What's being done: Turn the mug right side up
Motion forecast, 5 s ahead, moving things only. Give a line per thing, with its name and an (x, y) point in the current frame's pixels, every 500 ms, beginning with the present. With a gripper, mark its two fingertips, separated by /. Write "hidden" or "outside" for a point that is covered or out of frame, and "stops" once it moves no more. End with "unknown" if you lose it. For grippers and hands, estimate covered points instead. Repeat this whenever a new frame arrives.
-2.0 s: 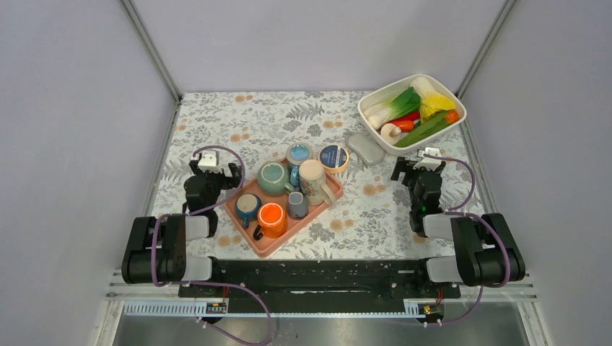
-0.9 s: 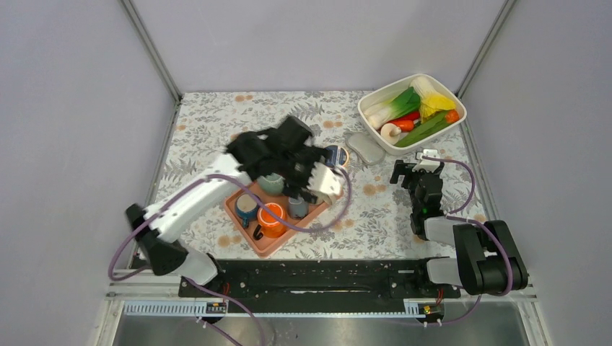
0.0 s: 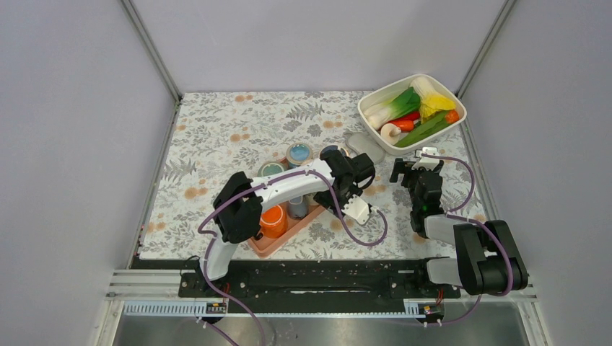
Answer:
cream floral mug: (315, 184) (318, 186) (332, 166) (338, 165) (344, 163) (376, 162) (443, 170) (469, 178) (471, 184) stops
robot's left gripper: (332, 190)/(322, 202) (331, 191)/(329, 194) (342, 156)/(343, 161) (343, 147)/(345, 151) (350, 152)/(351, 155) (333, 121)/(346, 141) (286, 117)/(303, 143) (250, 131)/(269, 151) stops
robot's right gripper: (396, 162)/(422, 163) (397, 163)/(423, 164) (388, 156)/(414, 157) (358, 173)/(372, 168) (349, 171)/(354, 166) (364, 168)/(366, 168) (434, 169)/(436, 169) (457, 177)/(459, 178) (456, 180)/(459, 181) (445, 176)/(467, 184) (444, 148)/(475, 155)

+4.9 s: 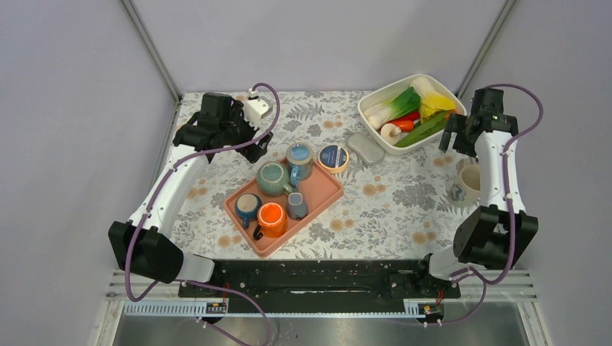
light blue mug with yellow interior: (299, 161) (299, 161) (299, 161) hidden hidden hidden (317, 130) (308, 118) (303, 111) (292, 106) (282, 120)
robot's left gripper: (246, 131)/(266, 151) (231, 128)/(253, 145) (219, 135)/(242, 149) (222, 136)/(245, 150) (222, 136)/(245, 150) (224, 136)/(246, 150) (246, 128)/(263, 134) (277, 113)/(285, 115) (287, 118)/(293, 118) (290, 110)/(290, 111) (278, 121)/(280, 121)
robot's right gripper: (445, 151)/(476, 159) (369, 146)/(398, 144) (288, 167)/(313, 161) (293, 167)/(312, 164) (296, 170)/(316, 168) (303, 173)/(308, 173) (316, 139)/(322, 140) (302, 130)/(306, 132) (303, 128)/(307, 130) (287, 125)/(290, 127) (282, 134)/(297, 142)

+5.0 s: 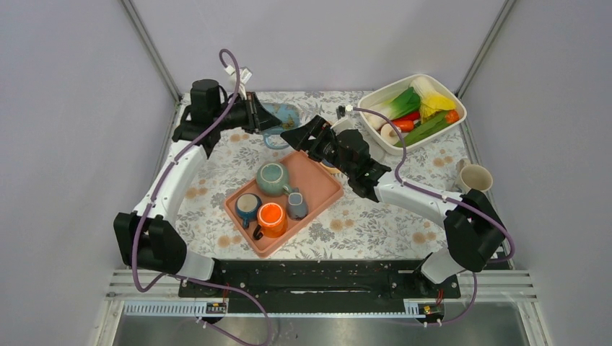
light blue mug with yellow interior: (281, 120) (218, 121) (201, 123) stops
green mug: (274, 178) (274, 178) (274, 178) (274, 178) (274, 178) (274, 178) (274, 178) (270, 176) (290, 156) (277, 134) (269, 128)
small grey mug: (297, 205) (297, 205) (297, 205) (297, 205) (297, 205) (297, 205) (297, 205) (298, 200) (307, 193) stops
robot's left gripper: (279, 121)/(281, 121) (228, 120)/(229, 121) (208, 127)/(209, 128) (205, 125)/(210, 128) (192, 105)/(212, 116) (200, 116)/(222, 128) (206, 124)/(227, 136) (208, 126)/(228, 137) (222, 132)/(241, 137) (252, 141)/(263, 138) (269, 136)/(271, 134)
robot's right gripper: (282, 134)/(297, 142) (291, 143)/(313, 145) (300, 147)/(324, 147) (303, 155)/(328, 153) (274, 173)/(296, 162) (281, 191)/(296, 177) (280, 191)/(290, 180) (284, 189)/(287, 186) (297, 174)/(301, 173) (280, 153)/(284, 153) (273, 150)/(277, 150)

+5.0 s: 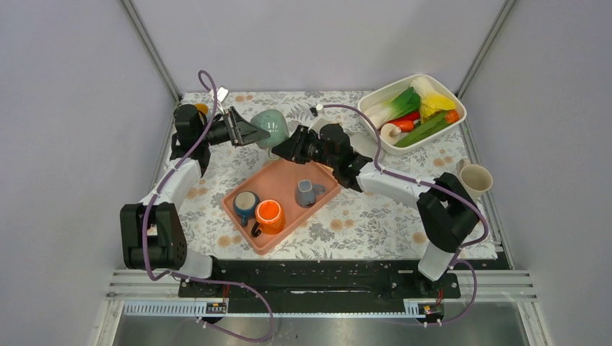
green mug: (269, 128) (242, 136) (207, 152) (190, 157) stops
dark blue mug: (246, 205) (246, 205) (246, 205) (246, 205) (246, 205) (246, 205) (246, 205) (249, 202) (253, 194) (256, 191) (260, 185)
robot's left gripper: (269, 135)/(270, 133) (259, 139)/(260, 139) (207, 153)/(209, 154) (200, 160)/(201, 161) (198, 162)/(200, 162) (191, 153)/(205, 161) (225, 205)/(237, 216) (237, 209)/(247, 217) (237, 203)/(245, 209) (243, 204)/(249, 208) (249, 200)/(251, 202)
robot's right gripper: (272, 150)/(275, 150) (262, 152)/(278, 154) (274, 159)/(295, 156) (278, 168)/(301, 163) (279, 168)/(301, 161) (280, 168)/(304, 161) (291, 172)/(315, 164) (298, 177)/(322, 170) stops

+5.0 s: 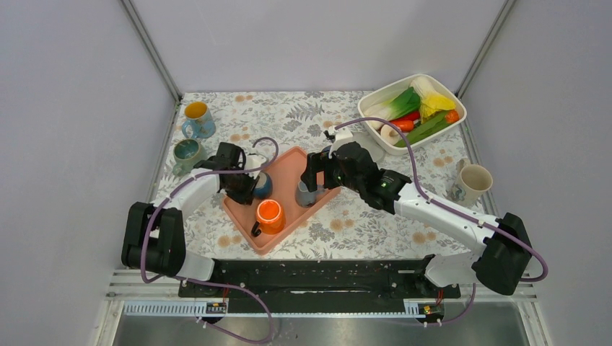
dark blue mug: (260, 185) (267, 160) (283, 155) (301, 150) (342, 158) (401, 201) (406, 219) (408, 227) stops
orange mug: (270, 217) (270, 217) (270, 217) (270, 217) (270, 217) (270, 217) (270, 217) (270, 217) (270, 217) (275, 199) (275, 173)
robot's left gripper: (249, 201)/(251, 202) (262, 175)/(264, 176) (281, 168)/(283, 170) (293, 176)/(294, 178) (269, 161)/(285, 180) (250, 160)/(268, 180) (247, 164)/(265, 184) (243, 193)/(256, 215) (247, 217)/(257, 234) (259, 215)/(260, 217) (270, 183)/(271, 185)
robot's right gripper: (302, 177)/(326, 169) (287, 174)/(307, 166) (290, 166)/(304, 159) (288, 161)/(290, 159) (341, 155)/(343, 155) (387, 202)/(389, 202) (392, 228)/(395, 229) (383, 217)/(409, 223) (385, 213)/(412, 219) (381, 213)/(409, 219) (329, 185)/(350, 183)

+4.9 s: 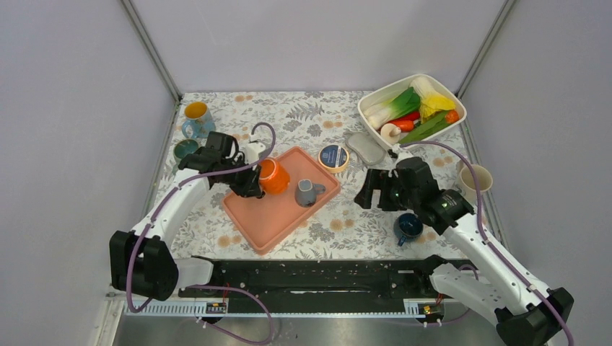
orange mug: (273, 176) (285, 164) (290, 157) (297, 166) (273, 186) (271, 181) (271, 179) (261, 179) (240, 153) (228, 135) (226, 132)
robot's left gripper: (260, 192)/(262, 194) (278, 182)/(279, 183) (281, 181)/(283, 183) (250, 150)/(265, 168) (263, 141)/(279, 164) (266, 162)/(274, 174) (269, 166)/(271, 170) (256, 176)/(256, 176) (235, 151)/(235, 151) (215, 127)/(215, 127) (209, 125)/(220, 127)
robot's right gripper: (355, 199)/(380, 200) (292, 174)/(308, 172) (288, 169)/(288, 169) (301, 181)/(302, 180) (276, 200)/(275, 198) (276, 194)/(276, 193) (278, 193)/(276, 188) (281, 196)/(276, 178) (285, 197)/(282, 176) (289, 202)/(289, 181) (298, 193)/(307, 171)

